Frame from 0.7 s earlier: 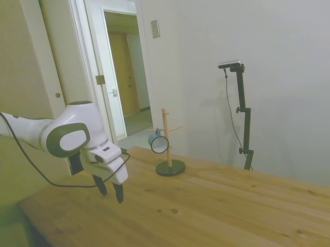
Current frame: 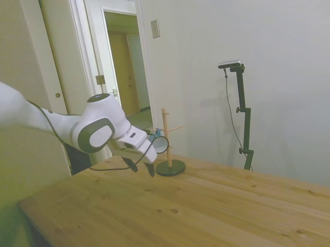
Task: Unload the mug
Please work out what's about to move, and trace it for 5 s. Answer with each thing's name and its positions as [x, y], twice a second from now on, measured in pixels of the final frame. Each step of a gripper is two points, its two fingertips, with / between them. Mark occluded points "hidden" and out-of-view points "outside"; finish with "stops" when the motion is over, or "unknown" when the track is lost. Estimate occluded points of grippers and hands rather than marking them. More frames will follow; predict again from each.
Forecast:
blue enamel mug: [158, 142] [158, 142] [158, 142] [158, 142] [158, 142] [158, 142] [158, 141] [158, 141] [153, 140] [147, 138] [139, 148]
gripper: [150, 177]/[135, 173] [163, 158]/[147, 155] [164, 150]/[148, 148] [161, 147]/[145, 145] [161, 146]/[145, 145] [161, 145]/[146, 145] [157, 145]/[150, 145] [154, 145]/[152, 145] [151, 142]/[151, 142] [143, 141]/[142, 141] [135, 141]/[135, 141]

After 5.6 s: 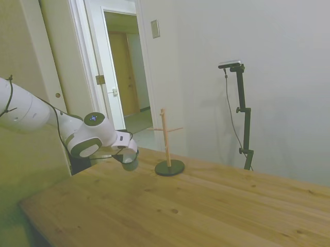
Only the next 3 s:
blue enamel mug: [129, 159] [145, 158] [167, 169] [181, 186] [183, 193] stops
gripper: [121, 158]/[121, 158] [135, 156]/[135, 156] [161, 169]/[161, 169] [173, 187]/[173, 187] [175, 194]/[175, 194] [175, 194]/[173, 193] [180, 178]/[171, 177]

